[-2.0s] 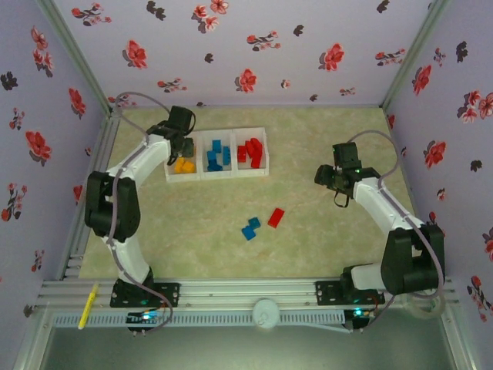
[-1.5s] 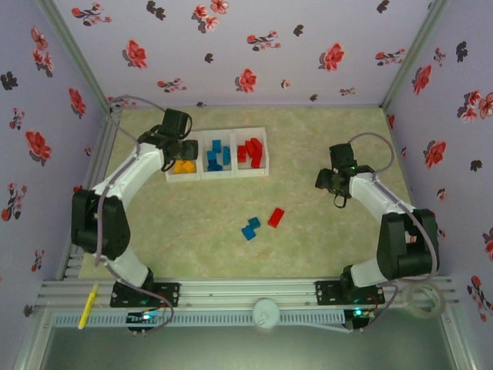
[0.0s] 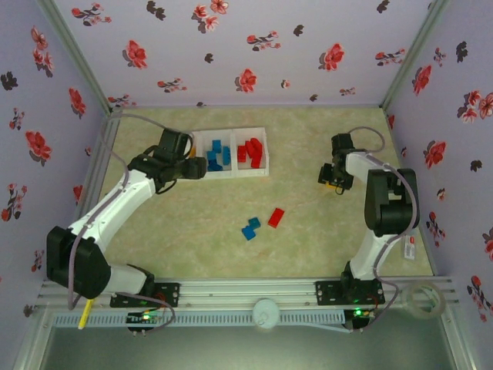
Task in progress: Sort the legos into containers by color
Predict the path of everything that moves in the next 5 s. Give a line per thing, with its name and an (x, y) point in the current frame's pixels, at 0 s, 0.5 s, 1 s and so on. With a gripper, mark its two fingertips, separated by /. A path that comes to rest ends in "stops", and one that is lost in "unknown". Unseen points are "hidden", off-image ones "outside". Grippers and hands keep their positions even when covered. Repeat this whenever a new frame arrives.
yellow lego brick: (332, 183) hidden hidden hidden (184, 150) (182, 154) (182, 159) stops
robot's left gripper: (182, 165)/(201, 166) (179, 164)/(198, 165) (171, 165)/(191, 165) (167, 168)/(187, 167) (165, 168)/(185, 167) (163, 170)/(185, 169) (167, 177)/(189, 176) (206, 203)/(225, 207) (255, 209)/(271, 216) (272, 217)/(286, 225) (272, 213)/(285, 220)
robot's right gripper: (325, 181)/(339, 185) (320, 177)/(331, 179) (265, 146)/(277, 146) (215, 141)/(225, 139) (186, 136)/(196, 134) (179, 138)/(195, 136) (203, 141)/(220, 139) (260, 147)/(277, 148) (299, 149)/(316, 154) (316, 153)/(333, 160) (318, 154)/(336, 161)

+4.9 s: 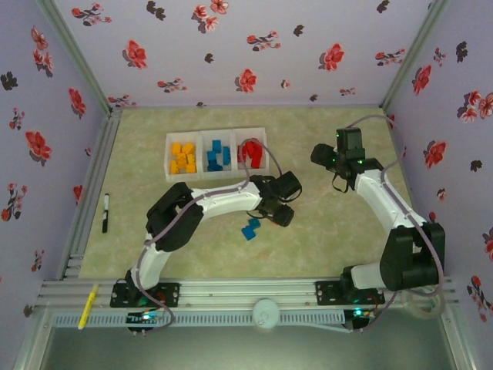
red lego brick: (276, 217) hidden hidden hidden hidden (252, 160) (252, 160) (252, 160) (252, 160) hidden hidden
robot's left gripper: (273, 213)/(285, 220) (271, 213)/(284, 220) (276, 209)/(283, 213) (264, 170)/(271, 173) (249, 147)/(259, 149) (238, 152)/(254, 155) (218, 155)/(235, 160) (207, 169)/(225, 175) (206, 171)/(224, 177) (205, 173)/(223, 179) (203, 173)/(220, 180)
robot's right gripper: (318, 154)/(335, 161) (319, 153)/(336, 160) (319, 153)/(336, 160) (320, 155)/(337, 162) (309, 161)/(325, 167) (288, 173)/(305, 176) (263, 196)/(280, 194) (246, 216)/(262, 211) (248, 222)/(262, 218) (251, 219)/(259, 216) (238, 177)/(246, 175)

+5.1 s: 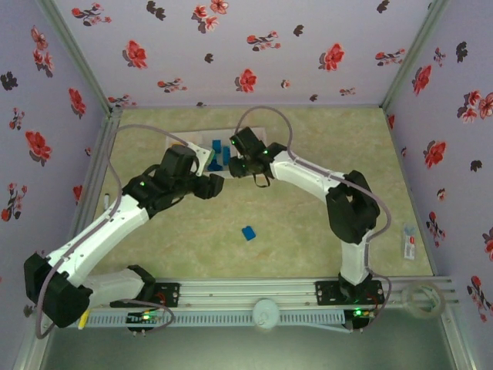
blue lego brick: (248, 233) (248, 233) (248, 233) (248, 233) hidden hidden hidden hidden hidden (219, 155) (218, 157)
robot's left gripper: (202, 173)/(220, 179) (199, 176)/(218, 182) (197, 182)/(216, 189) (223, 209)/(240, 219) (240, 225)/(254, 238) (241, 227)/(252, 240) (245, 228)/(253, 238) (243, 223)/(250, 231) (220, 164)/(229, 168) (207, 145)/(222, 149) (203, 141)/(222, 146)
robot's right gripper: (234, 168)/(243, 166) (210, 143)/(225, 140) (221, 146)/(237, 143) (255, 146)/(272, 145) (267, 150)/(284, 150) (270, 150)/(288, 150) (270, 150)/(288, 150) (273, 151)/(291, 151) (280, 151)/(298, 151) stops

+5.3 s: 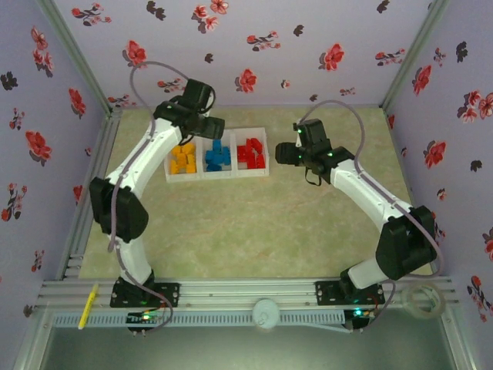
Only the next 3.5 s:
robot's left gripper: (193, 124)/(216, 129) (170, 121)/(201, 125) (131, 130)/(165, 130) (109, 177)/(138, 168) (120, 178)/(147, 169) (128, 174)/(154, 168) stops
robot's right gripper: (282, 151)/(301, 152) (285, 148)/(313, 149) (316, 141)/(346, 147) (333, 152)/(363, 159) (336, 158)/(367, 164) (340, 160)/(369, 166) (333, 169)/(358, 174) (328, 168)/(353, 172)

